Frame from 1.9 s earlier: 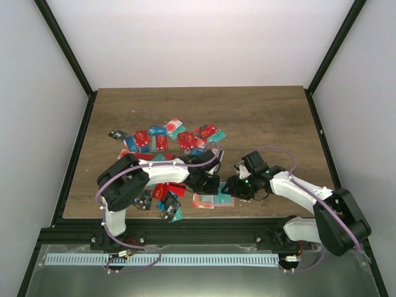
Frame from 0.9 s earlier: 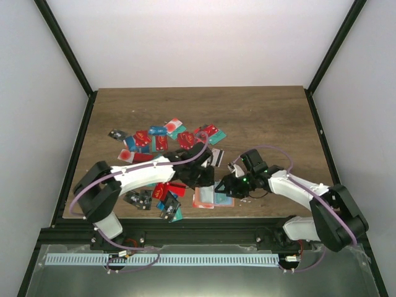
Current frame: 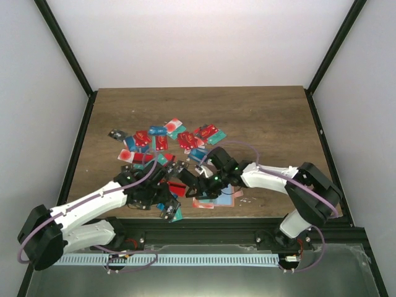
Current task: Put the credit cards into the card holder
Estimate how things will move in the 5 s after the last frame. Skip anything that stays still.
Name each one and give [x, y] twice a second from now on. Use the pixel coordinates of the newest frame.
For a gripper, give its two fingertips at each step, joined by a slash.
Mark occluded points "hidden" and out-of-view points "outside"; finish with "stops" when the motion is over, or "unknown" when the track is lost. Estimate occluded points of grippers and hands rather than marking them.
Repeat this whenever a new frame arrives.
black VIP card: [170, 209] [170, 209] [171, 209] [173, 208] [175, 208] [173, 207] [173, 207] [174, 207] [175, 210] [177, 212] [179, 209]
robot's left gripper: [161, 198]/[171, 196] [163, 201]/[165, 200] [165, 202]/[167, 202] [167, 207]/[169, 207] [170, 207]/[170, 207] [172, 215]/[172, 215] [169, 194]/[173, 193] [167, 196]/[172, 195] [172, 203]/[177, 202] [171, 214]/[176, 212] [167, 210]/[173, 208]
robot's right gripper: [186, 196]/[195, 198] [182, 217]/[192, 219] [177, 219]/[186, 223] [177, 219]/[184, 223] [173, 217]/[179, 221] [174, 216]/[178, 219] [178, 218]/[183, 221] [177, 218]/[182, 222] [176, 218]/[181, 221] [175, 217]/[179, 221] [179, 218]/[179, 218]

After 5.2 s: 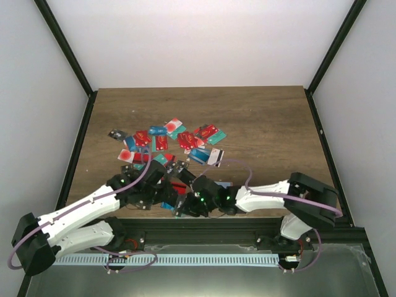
black VIP card: [180, 206] [190, 168] [199, 162] [197, 163] [200, 171] [209, 182] [211, 189] [211, 192] [213, 193] [215, 192] [218, 191]
robot's left gripper: [168, 196]/[176, 194] [173, 165]/[182, 164] [191, 158]/[195, 159] [189, 158]/[193, 159] [193, 162]/[193, 162] [205, 174]/[205, 174] [210, 185]/[210, 185] [210, 189]/[210, 189] [212, 190]/[212, 190] [215, 189]/[215, 189] [217, 186]/[217, 186]
robot's right gripper: [179, 210]/[179, 210] [191, 173]/[191, 173] [199, 169]/[199, 169] [199, 171]/[199, 171] [197, 171]/[198, 170] [220, 165]/[234, 169] [229, 186]/[239, 191] [226, 190]/[235, 194] [227, 196]/[234, 199] stops

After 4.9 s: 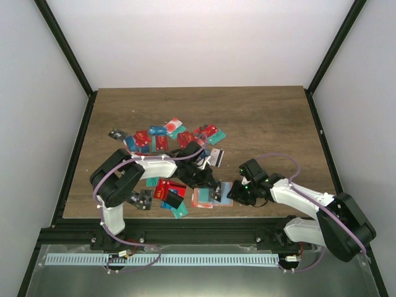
robot's left gripper: [216, 187]/[216, 187] [218, 187]/[218, 187] [220, 188]/[220, 188] [221, 190]/[222, 189] [216, 192]/[220, 192] [215, 189]/[217, 189] [215, 194]/[215, 194] stops
robot's right gripper: [227, 196]/[233, 199] [226, 197]/[232, 199] [226, 196]/[231, 199] [225, 196]/[232, 199] [224, 191]/[233, 194] [223, 189]/[232, 193] [222, 190]/[231, 195] stops

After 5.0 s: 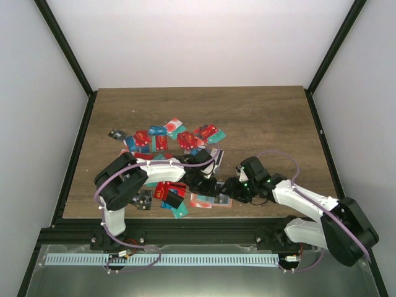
black VIP card: [221, 193] [221, 193] [221, 193] [221, 193] [221, 193] [214, 192] [207, 191] [206, 191] hidden hidden hidden
red card with black stripe: [176, 189] [176, 189] [176, 189] [176, 189] [176, 189] [176, 189] [176, 189] [176, 189] [176, 189] [177, 189] [183, 191]
robot's left gripper: [215, 195]/[215, 195] [215, 196]/[215, 196] [215, 196]/[215, 196] [215, 195]/[215, 195] [213, 188]/[213, 188] [195, 177]/[195, 177] [171, 180]/[176, 179] [159, 196]/[169, 193] [154, 189]/[171, 185] [165, 190]/[177, 189] [174, 193]/[184, 193]
robot's right gripper: [220, 191]/[229, 196] [220, 192]/[230, 196] [219, 191]/[228, 196] [217, 192]/[227, 196] [216, 192]/[226, 196] [211, 188]/[220, 192] [180, 168]/[185, 169] [183, 183]/[191, 184] [180, 190]/[191, 191] [194, 201]/[204, 203] [191, 213]/[202, 216]

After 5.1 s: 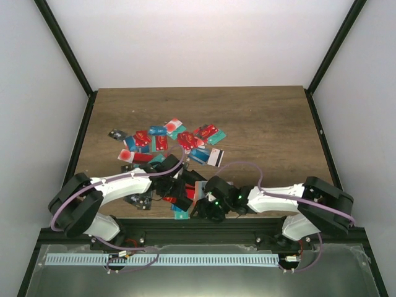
teal VIP card: [181, 210] [181, 210] [180, 209] [179, 208] [182, 203] [189, 189] [208, 154] [208, 152] [207, 151] [209, 156] [213, 173]
robot's left gripper: [175, 194]/[185, 194] [173, 197]/[183, 197] [173, 197]/[182, 198] [172, 198]/[181, 198] [168, 194]/[179, 194] [169, 172]/[183, 171] [180, 158]/[191, 157] [195, 154]/[200, 155] [200, 153]/[201, 154] [204, 153]/[204, 153] [210, 175]/[210, 175]
robot's right gripper: [190, 217]/[202, 220] [185, 221]/[196, 225] [178, 215]/[185, 220] [179, 214]/[180, 216] [181, 214]/[181, 214] [189, 200]/[190, 200] [210, 165]/[211, 165] [213, 162]/[213, 162] [212, 164]/[212, 164] [211, 162]/[213, 161] [230, 168]/[244, 172]

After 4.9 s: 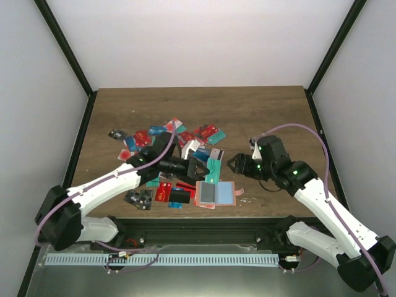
teal VIP card: [213, 171] [212, 189] [212, 191] [212, 193] [213, 193] [215, 192] [216, 192] [218, 192] [219, 191] [222, 191] [225, 191]
robot's left gripper: [209, 172]/[209, 172] [209, 190]/[209, 190] [208, 193]/[208, 193] [208, 194]/[208, 194] [210, 193]/[210, 193] [213, 191]/[213, 191] [214, 190]/[214, 190] [214, 191]/[214, 191] [216, 192]/[216, 192] [221, 192]/[221, 192] [223, 191]/[224, 191]
robot's right gripper: [228, 163]/[241, 167] [235, 185]/[248, 190] [233, 188]/[246, 192] [232, 193]/[244, 196] [232, 197]/[241, 199] [231, 197]/[239, 199] [230, 198]/[237, 200] [230, 200]/[237, 203] stops

